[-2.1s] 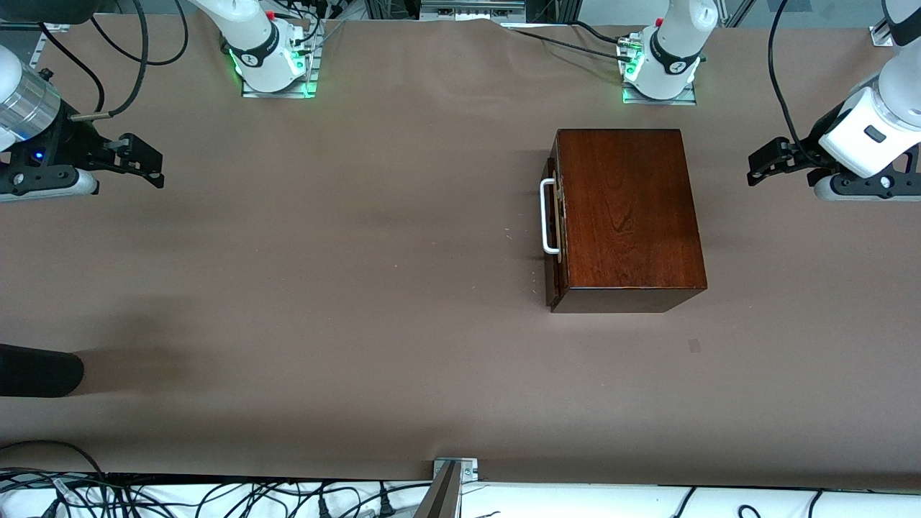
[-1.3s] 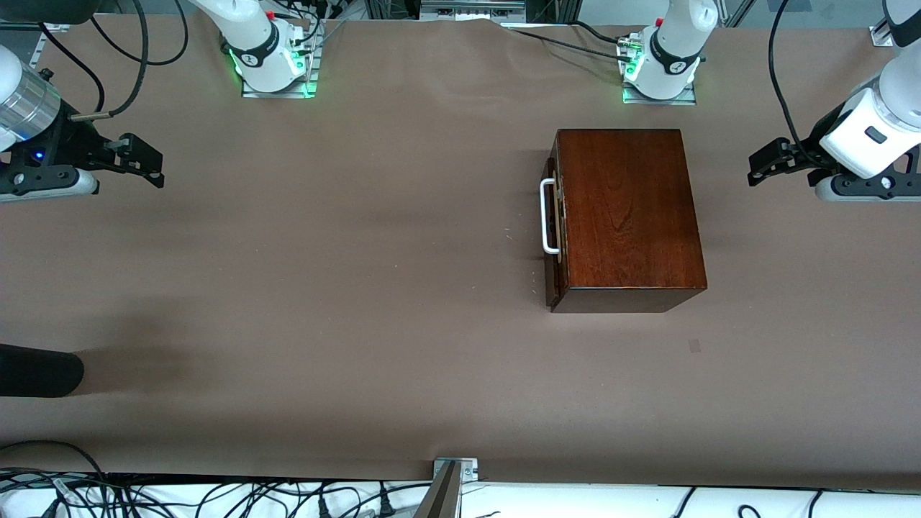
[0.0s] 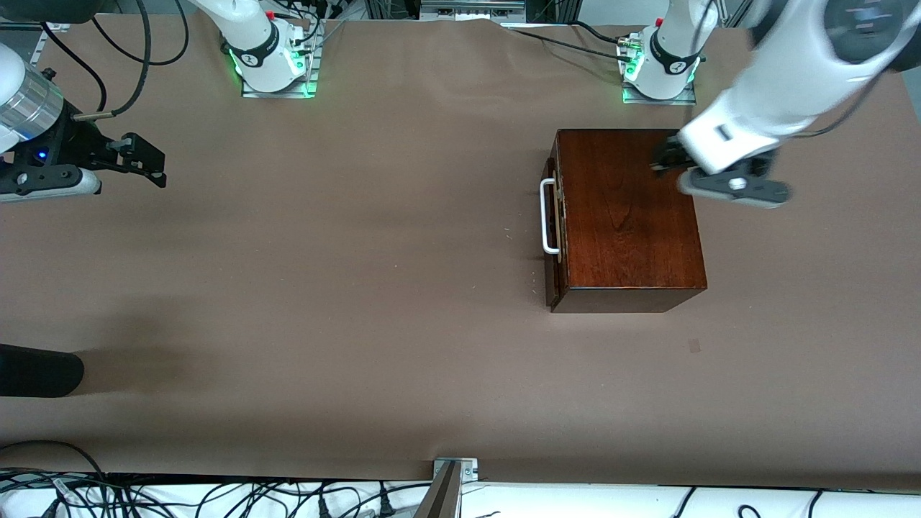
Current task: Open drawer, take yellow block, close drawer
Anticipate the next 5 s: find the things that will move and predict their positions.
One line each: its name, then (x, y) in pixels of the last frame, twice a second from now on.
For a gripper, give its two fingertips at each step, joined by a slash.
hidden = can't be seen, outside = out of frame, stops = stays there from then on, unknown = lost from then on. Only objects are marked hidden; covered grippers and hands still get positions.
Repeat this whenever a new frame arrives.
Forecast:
wooden drawer with white handle: (616, 216) (616, 216) (616, 216) (616, 216) (616, 216) (595, 216) (570, 216) stops
robot's left gripper: (663, 170)/(718, 180) (540, 200)/(587, 204) (510, 211)/(553, 212) (508, 217)/(549, 217) (506, 220)/(545, 219) (489, 219)/(528, 219) (457, 218)/(496, 220) (460, 218)/(500, 219) (477, 204)/(519, 204) (542, 202)/(593, 204) (676, 213)/(735, 223)
robot's right gripper: (104, 189)/(163, 184) (105, 189)/(163, 183) (105, 189)/(163, 183) (105, 189)/(163, 183) (105, 189)/(163, 183) (104, 189)/(163, 183) (104, 189)/(162, 183) (104, 189)/(162, 183) (104, 189)/(162, 183) (105, 189)/(163, 183) (143, 194)/(200, 184)

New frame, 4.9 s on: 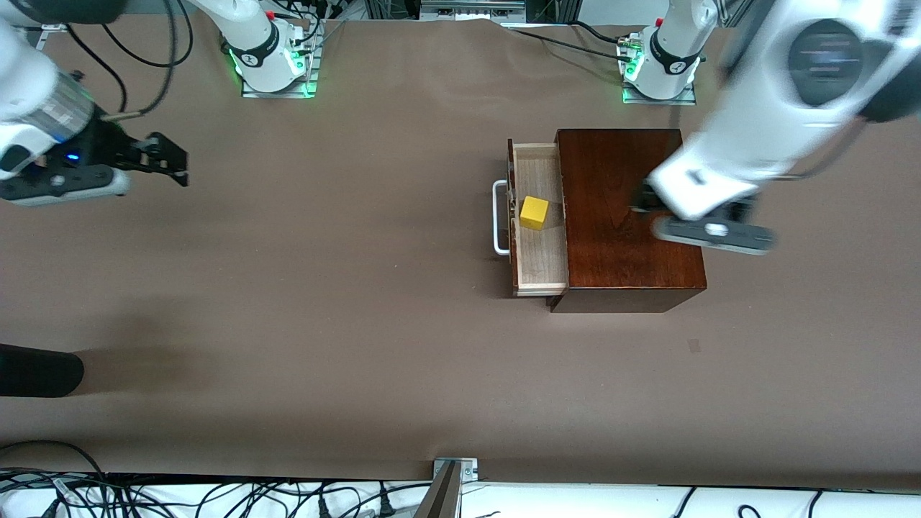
yellow block: (534, 213) (534, 213) (534, 213) (534, 213) (534, 213) (534, 213) (535, 214) (538, 209) (541, 182) (451, 231) (304, 271)
robot's left gripper: (641, 211)/(699, 221) (746, 209)/(805, 214) (744, 199)/(802, 203) (744, 198)/(802, 202) (742, 198)/(799, 202) (736, 197)/(793, 202) (735, 197)/(793, 202) (735, 197)/(793, 202) (719, 193)/(777, 200) (693, 165)/(747, 188) (582, 118)/(610, 161)
robot's right gripper: (126, 191)/(183, 183) (258, 193)/(306, 169) (441, 188)/(471, 153) (511, 199)/(530, 165) (520, 211)/(534, 177) (530, 223)/(543, 190) (529, 232)/(540, 199) (531, 231)/(537, 212) (541, 200)/(549, 179) (457, 237)/(475, 215) (262, 287)/(287, 273)

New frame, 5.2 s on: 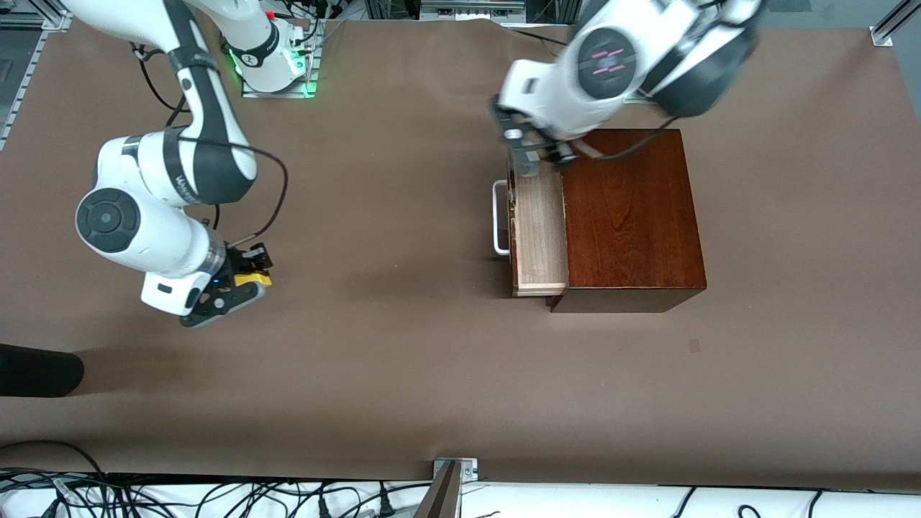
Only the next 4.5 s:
wooden drawer with white handle: (570, 216) (570, 216) (570, 216) (583, 216) (599, 216) (615, 216) stops
yellow block: (253, 276) (245, 262) (252, 253) (255, 251) stops
robot's left gripper: (533, 113)/(553, 157) (467, 162)/(472, 203) (478, 183)/(477, 222) (520, 187)/(519, 227) (542, 192)/(542, 232) (560, 197)/(564, 241) (664, 193)/(691, 243) (768, 197)/(822, 240) (784, 175)/(846, 187) (776, 179)/(836, 185)
robot's right gripper: (240, 284)/(265, 272) (233, 264)/(257, 258) (242, 251)/(264, 250) (251, 250)/(272, 251) (226, 245)/(265, 246) (169, 212)/(218, 207) (122, 200)/(178, 193) (104, 199)/(163, 192) stops

